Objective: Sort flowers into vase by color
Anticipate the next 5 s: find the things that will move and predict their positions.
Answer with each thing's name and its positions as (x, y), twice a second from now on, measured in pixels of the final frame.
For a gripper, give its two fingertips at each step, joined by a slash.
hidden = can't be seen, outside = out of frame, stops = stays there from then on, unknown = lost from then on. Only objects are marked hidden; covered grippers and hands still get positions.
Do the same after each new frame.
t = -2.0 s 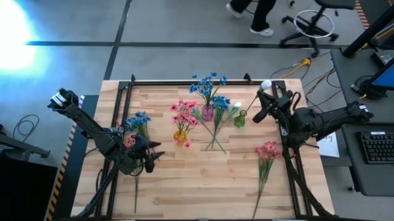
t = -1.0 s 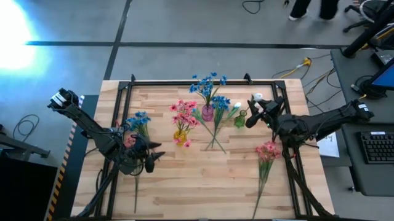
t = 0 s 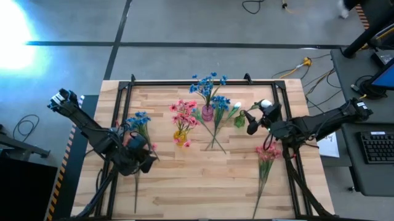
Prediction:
white tulip: (255, 108) (252, 108) (250, 108) (249, 109) (249, 109) (249, 109) (249, 109) (249, 109) (248, 110) (247, 112) (251, 110)
pink flower bunch: (134, 160) (134, 160) (134, 160) (134, 160) (134, 160) (134, 160) (135, 163) (138, 168) (155, 173) (181, 181) (214, 184)
blue flower bunch: (142, 130) (142, 130) (142, 130) (142, 130) (142, 130) (142, 130) (143, 132) (146, 136) (148, 139) stops
robot's left gripper: (152, 153)/(157, 158) (140, 154)/(148, 157) (140, 160)/(148, 161) (135, 176)/(144, 176) (134, 173)/(141, 173) (135, 172)/(138, 172) (137, 173)/(137, 173) (137, 184)/(137, 184) (137, 185)/(137, 185) (166, 188)/(166, 188) (191, 183)/(191, 183)
robot's right gripper: (244, 111)/(254, 103) (241, 116)/(250, 108) (240, 117)/(248, 109) (239, 118)/(248, 110) (239, 119)/(247, 110) (239, 119)/(247, 111) (239, 119)/(247, 111) (239, 119)/(247, 111) (239, 119)/(247, 111) (236, 134)/(240, 124) (229, 158)/(227, 144)

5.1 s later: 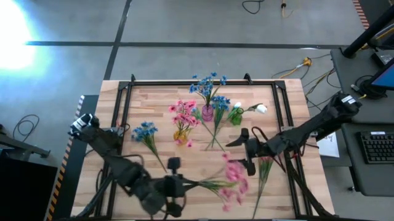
pink flower bunch: (220, 184) (230, 189) (222, 177) (219, 169) (221, 164) (220, 158) (221, 148) (222, 132) (225, 132) (225, 142) (219, 136)
robot's left gripper: (198, 184)/(198, 184) (208, 187)/(208, 187) (209, 177)/(209, 177) (208, 170)/(208, 170) (208, 168)/(208, 168) (207, 166)/(207, 169) (182, 159)/(184, 168) (169, 155)/(172, 163) (165, 148)/(167, 153) (164, 140)/(165, 141) (155, 133)/(155, 133)
robot's right gripper: (227, 160)/(225, 147) (224, 175)/(221, 160) (214, 181)/(211, 164) (211, 176)/(209, 162) (205, 170)/(204, 158) (205, 164)/(205, 163) (206, 153)/(206, 152) (214, 135)/(214, 135) (214, 135)/(215, 135) (216, 145)/(216, 144) (208, 146)/(208, 146)

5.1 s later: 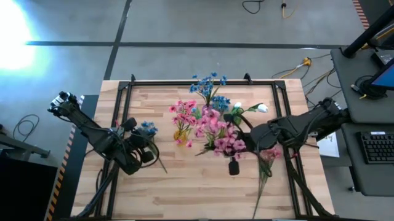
pink flower bunch: (218, 135) (218, 133) (217, 129) (216, 125) (214, 121) (213, 120) (211, 120) (206, 120) (201, 120) (198, 120) (198, 120)
robot's left gripper: (155, 133)/(155, 133) (160, 139)/(160, 139) stops
robot's right gripper: (205, 146)/(205, 146) (203, 146)/(203, 146) (204, 127)/(204, 127) (201, 127)/(201, 126) (199, 127)/(199, 127) (198, 126)/(198, 126) (197, 124)/(197, 124) (195, 125)/(195, 124) (189, 125)/(189, 125) stops

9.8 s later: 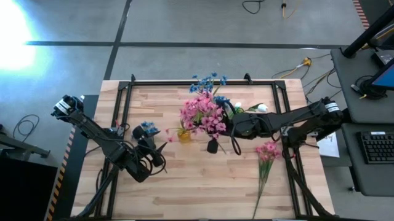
pink flower bunch: (205, 118) (204, 117) (201, 117) (199, 118) (197, 118) (196, 118) (194, 118) (193, 118) (193, 118) (193, 118) (187, 123)
pink flower bunch: (189, 117) (188, 118) (186, 119) (185, 120) (184, 122) (184, 123) stops
robot's right gripper: (194, 123)/(194, 123) (195, 124)/(195, 124) (195, 119)/(195, 119) (191, 121)/(191, 121) (189, 122)/(189, 122) (189, 121)/(189, 121) (188, 119)/(189, 119) (187, 120)/(187, 120) (187, 120)/(187, 120) (188, 120)/(188, 120) (185, 127)/(187, 121)

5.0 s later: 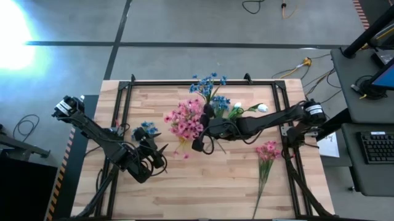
robot's left gripper: (162, 134)/(168, 144) (161, 134)/(167, 144) (161, 134)/(167, 144) (161, 136)/(167, 146) (153, 146)/(159, 153) (144, 146)/(152, 150) (143, 147)/(151, 151) (142, 145)/(150, 151) stops
robot's right gripper: (185, 127)/(187, 121) (186, 132)/(190, 120) (190, 135)/(194, 120) (193, 137)/(198, 122) (197, 136)/(202, 121) (201, 137)/(206, 122) (208, 148)/(213, 132) (220, 168)/(227, 156) (220, 155)/(230, 146) (210, 146)/(221, 139) (208, 144)/(218, 138)

